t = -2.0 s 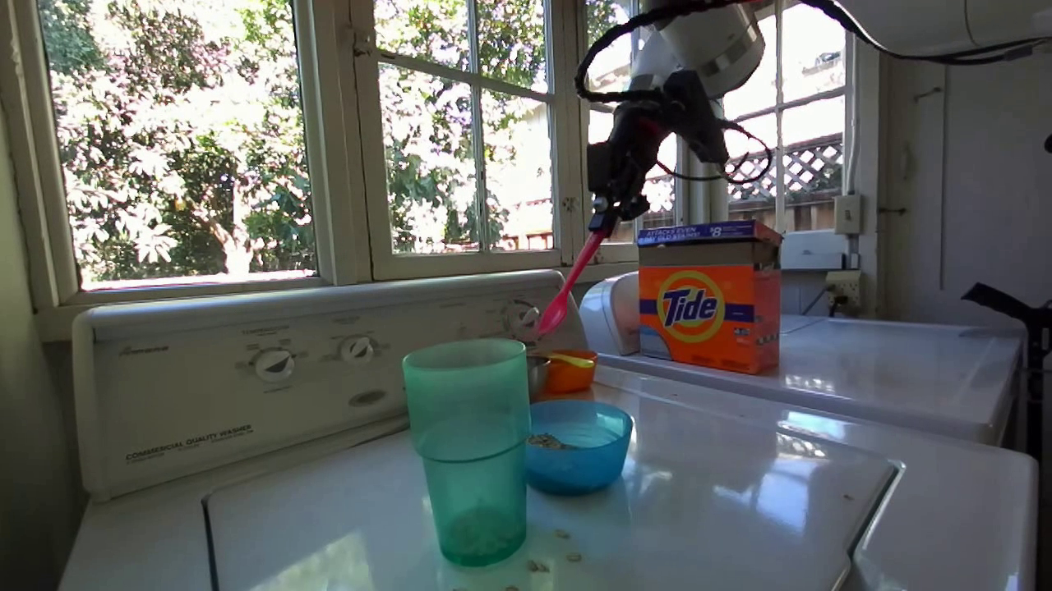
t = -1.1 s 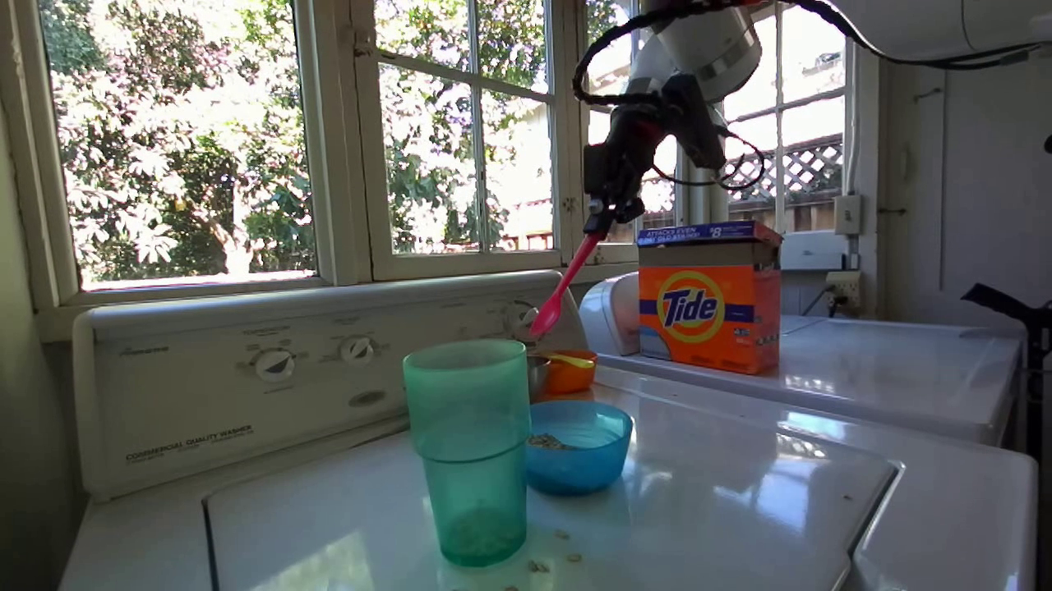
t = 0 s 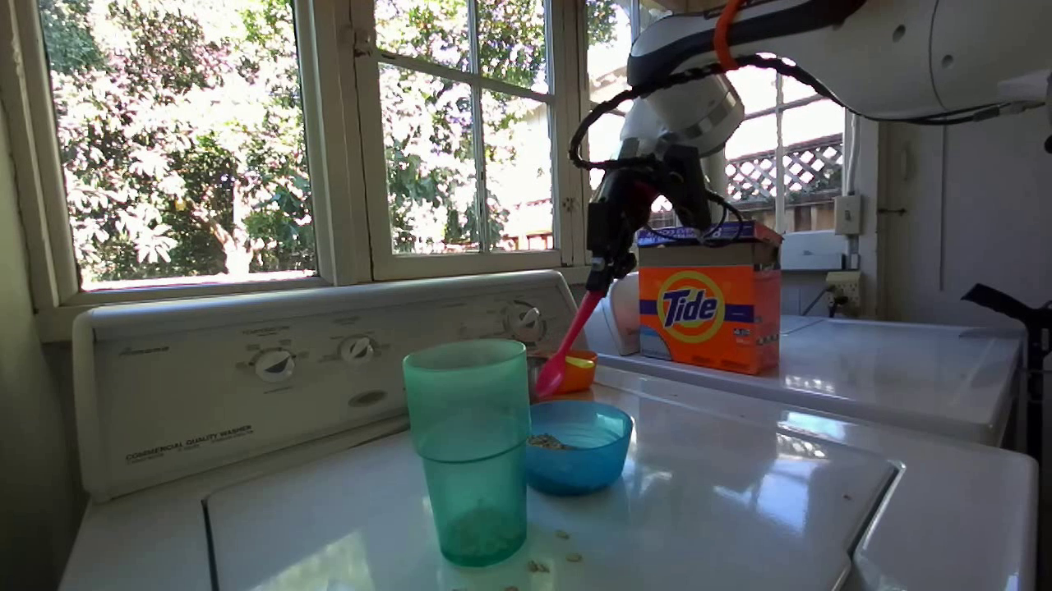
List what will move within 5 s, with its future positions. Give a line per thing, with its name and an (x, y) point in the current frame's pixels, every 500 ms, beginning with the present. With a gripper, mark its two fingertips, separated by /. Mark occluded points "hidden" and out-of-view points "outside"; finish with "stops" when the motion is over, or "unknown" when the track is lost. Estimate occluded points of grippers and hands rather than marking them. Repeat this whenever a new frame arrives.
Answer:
pink plastic spoon: (567, 346) (589, 336) (616, 337) (633, 344) (630, 360) (604, 367) (579, 375) (557, 382) (563, 385) (560, 391) (553, 406)
blue plastic bowl: (577, 447) (577, 447) (577, 447) (575, 446) (570, 445) (565, 444) (560, 444) (556, 443) (556, 443) (556, 444) (543, 445)
gripper: (599, 299)/(596, 295) (615, 290)/(614, 286) (612, 266)/(613, 262) (644, 293)/(646, 289) (634, 294)/(636, 289) (603, 290)/(604, 286) (547, 322)/(546, 319) (575, 323)/(574, 320) (581, 323)/(580, 321) (584, 332)/(584, 330) (583, 358)/(585, 355)

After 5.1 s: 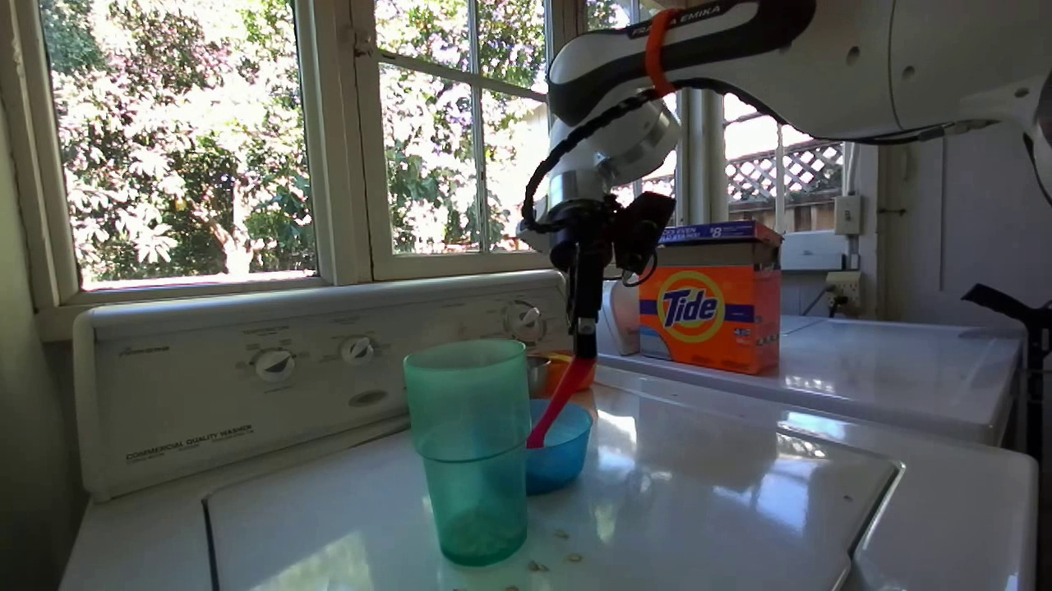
pink plastic spoon: (551, 410) (606, 420) (626, 419) (622, 422) (610, 414) (628, 420) (634, 377) (630, 310) (605, 254) (584, 235) (577, 233)
blue plastic bowl: (537, 445) (568, 460) (588, 473) (599, 485) stops
gripper: (588, 366)/(589, 363) (636, 376)/(637, 371) (663, 366)/(664, 360) (661, 373)/(661, 365) (656, 359)/(655, 351) (670, 369)/(669, 360) (686, 358)/(686, 348) (681, 295)/(682, 285) (664, 255)/(666, 243) (641, 233)/(642, 221) (641, 236)/(642, 224)

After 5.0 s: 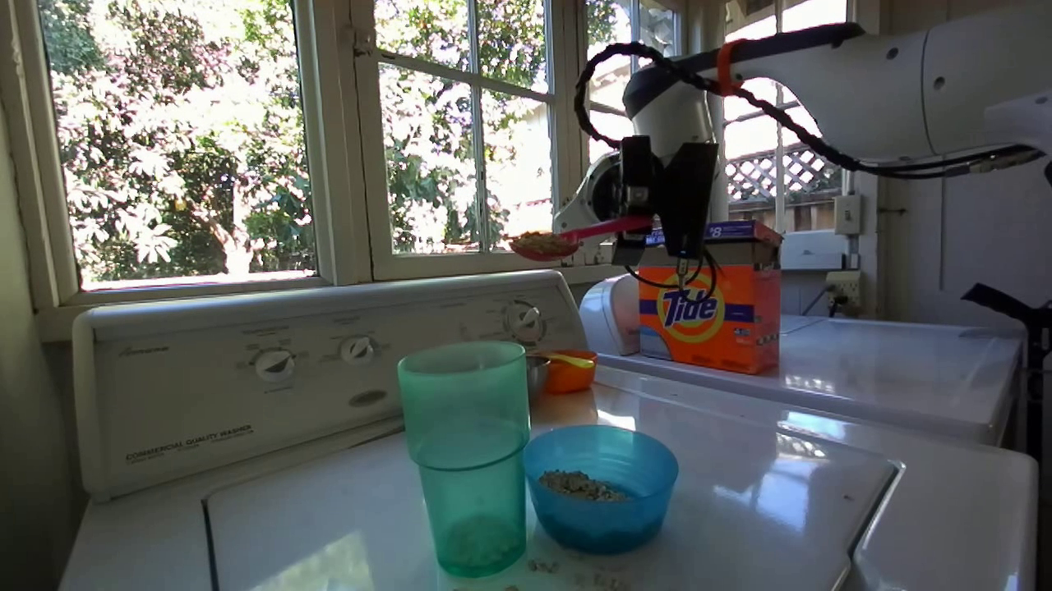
pink plastic spoon: (577, 233) (569, 233) (526, 238) (519, 255) (512, 273) (509, 288) (512, 301) (515, 314) (515, 330) (513, 347) (511, 364)
gripper: (641, 236)/(642, 224) (635, 235)/(635, 223) (602, 236)/(601, 224) (588, 240)/(586, 229) (588, 247)/(585, 236) (577, 265)/(573, 255) (578, 272)/(573, 263) (573, 266)/(568, 258) (573, 260)/(567, 254) (562, 264)/(556, 260) (547, 272)/(542, 269)

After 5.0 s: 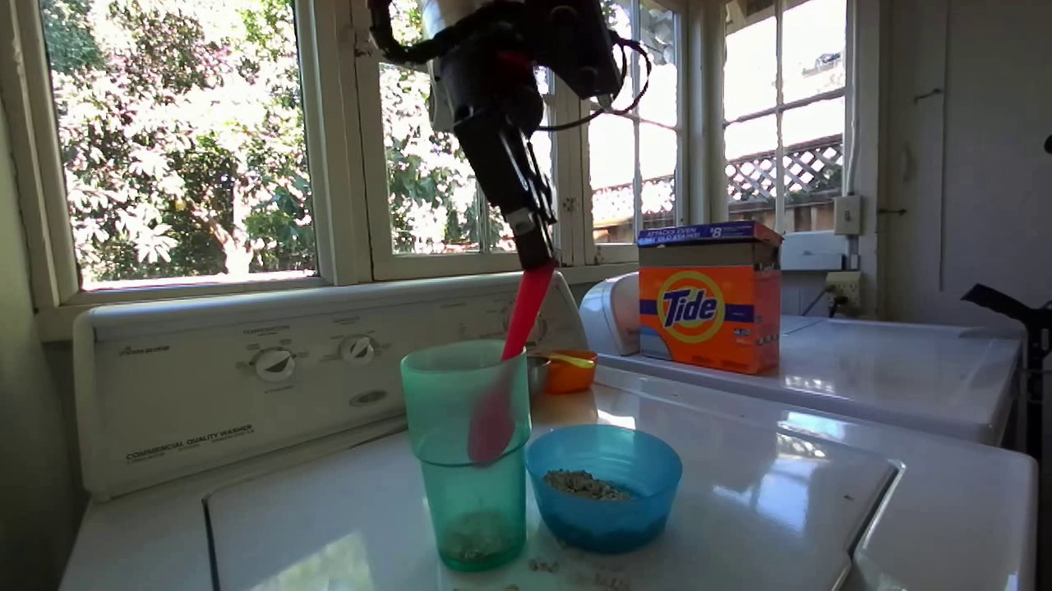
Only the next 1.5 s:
pink plastic spoon: (511, 364) (504, 396) (490, 428) (488, 440)
gripper: (547, 272)/(542, 269) (531, 304)/(527, 304) (523, 321)/(511, 317) (528, 289)/(505, 258)

